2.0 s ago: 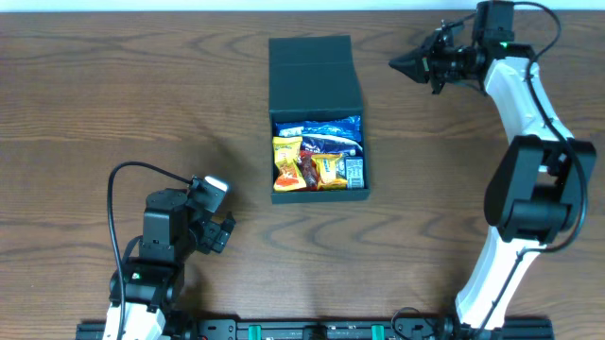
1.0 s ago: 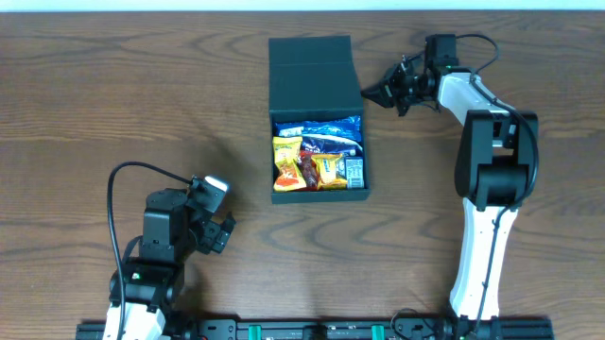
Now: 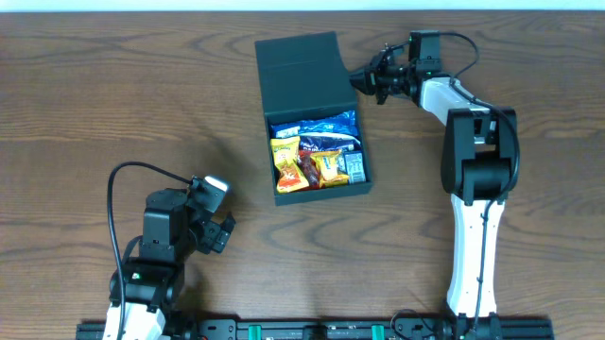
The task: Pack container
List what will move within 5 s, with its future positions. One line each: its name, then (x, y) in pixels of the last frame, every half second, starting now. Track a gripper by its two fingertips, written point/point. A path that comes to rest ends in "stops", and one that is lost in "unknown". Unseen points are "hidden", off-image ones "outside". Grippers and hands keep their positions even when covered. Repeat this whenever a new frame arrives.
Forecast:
dark green box with hinged lid: (312, 119) (307, 118) (300, 118) (295, 118) (288, 117) (288, 117) (293, 125) (300, 141) (306, 157) (309, 163) (309, 163)
robot's right gripper: (344, 76)/(344, 76) (338, 70)/(338, 70) (327, 66)/(327, 66) (325, 63)/(325, 63) (315, 66)/(315, 66) (316, 68)/(316, 68) (302, 75)/(302, 75) (303, 61)/(303, 61) (310, 32)/(310, 32) (312, 49)/(312, 49) (293, 106)/(293, 106)

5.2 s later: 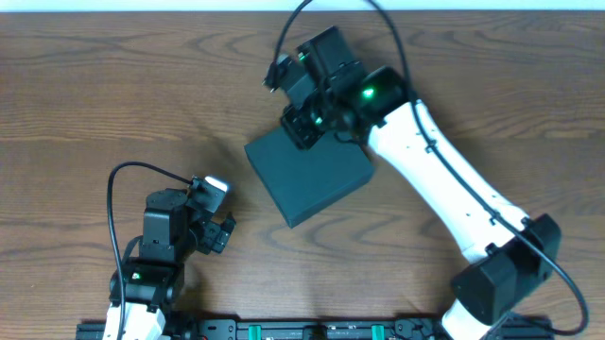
dark green box with hinged lid: (309, 163) (309, 163) (309, 163) (309, 163) (334, 150) (344, 144) (344, 144) (344, 144) (344, 144) (344, 142) (341, 134)
robot's right gripper: (283, 125)/(283, 125) (259, 155)/(259, 155) (245, 176)/(245, 176) (244, 177)/(244, 177) (268, 141)/(268, 141) (279, 124)/(279, 124) (312, 121)/(312, 121) (344, 170)/(344, 170) (356, 198)/(356, 198) (354, 185)/(354, 185) (340, 177)/(340, 177)

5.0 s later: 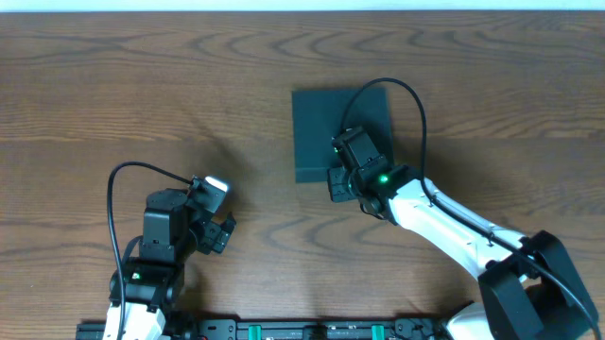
dark green box with hinged lid: (341, 134) (341, 130) (340, 125) (340, 122) stops
robot's right gripper: (340, 177)/(340, 177) (342, 171)/(342, 171) (336, 164)/(336, 164) (333, 157)/(333, 157) (328, 158)/(328, 158) (337, 132)/(372, 113) (415, 162)/(465, 149) (416, 179)/(464, 169) (406, 197)/(451, 185) (427, 188)/(479, 184) (429, 187)/(482, 183)

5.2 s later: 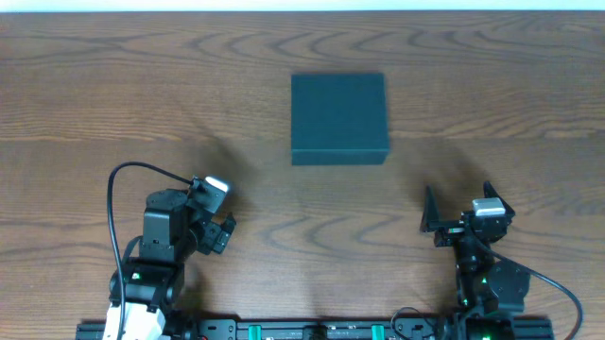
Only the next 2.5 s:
robot's left gripper: (188, 193)/(228, 214) (164, 164)/(217, 184) (148, 171)/(205, 179) (152, 186)/(203, 192) stops

